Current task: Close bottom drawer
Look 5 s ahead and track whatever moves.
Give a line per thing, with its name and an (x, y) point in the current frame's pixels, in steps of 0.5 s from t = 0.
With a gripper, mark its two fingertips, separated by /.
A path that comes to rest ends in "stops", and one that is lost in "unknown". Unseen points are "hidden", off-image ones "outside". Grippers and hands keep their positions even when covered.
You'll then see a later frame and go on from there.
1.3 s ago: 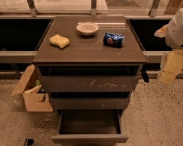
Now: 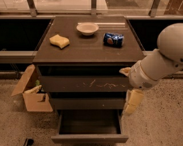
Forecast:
robot gripper with yellow fingers: (120, 71)/(126, 114) (114, 82)/(122, 124) (107, 93)/(118, 134) (102, 103)/(114, 141) (100, 111)/(112, 143) (97, 120)/(109, 145) (97, 125)/(108, 145) (97, 130)/(108, 145) (97, 142)/(103, 145) (96, 145)/(100, 145) (95, 145)/(99, 145)

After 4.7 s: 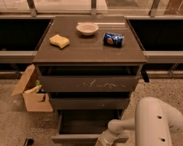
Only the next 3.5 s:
dark gray drawer: (90, 127) (90, 126) (90, 123) (90, 119) (90, 117) (90, 116) (90, 114) (90, 113)
robot gripper with yellow fingers: (95, 145)/(99, 145) (95, 144)/(100, 145) (97, 135)/(102, 145) (99, 127)/(102, 145) (100, 123)/(102, 145) (102, 121)/(104, 144) (105, 118)/(106, 141) (108, 116)/(107, 139)

